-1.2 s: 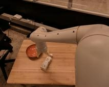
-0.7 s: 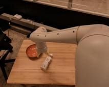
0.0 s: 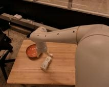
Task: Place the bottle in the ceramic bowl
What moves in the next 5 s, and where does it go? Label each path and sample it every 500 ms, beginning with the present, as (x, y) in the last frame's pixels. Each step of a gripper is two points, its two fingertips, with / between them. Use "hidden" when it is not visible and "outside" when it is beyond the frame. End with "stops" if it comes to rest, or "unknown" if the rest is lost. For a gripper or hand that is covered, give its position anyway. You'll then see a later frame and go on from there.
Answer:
white plastic bottle: (47, 62) (47, 62) (47, 62) (47, 62) (47, 62) (47, 62) (47, 62) (47, 62) (47, 62) (46, 58) (41, 52)
robot's right gripper: (38, 57)/(49, 56) (38, 57)/(49, 56) (38, 57)/(49, 56) (40, 58)/(50, 58) (39, 60)/(49, 61) (41, 62)/(50, 62) (43, 63)/(52, 63) (43, 63)/(52, 64) (46, 62)/(50, 63) (48, 58)/(49, 58) (42, 52)/(43, 52)

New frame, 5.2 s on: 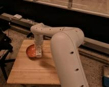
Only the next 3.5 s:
white plastic bottle: (39, 50) (36, 48) stops
robot's right gripper: (39, 50)/(40, 50) (34, 48)/(37, 48) (31, 48)/(38, 47) (32, 48)/(38, 47) (32, 48)/(39, 47) (32, 48)/(39, 47) (32, 48)/(38, 47) (30, 47)/(40, 47)

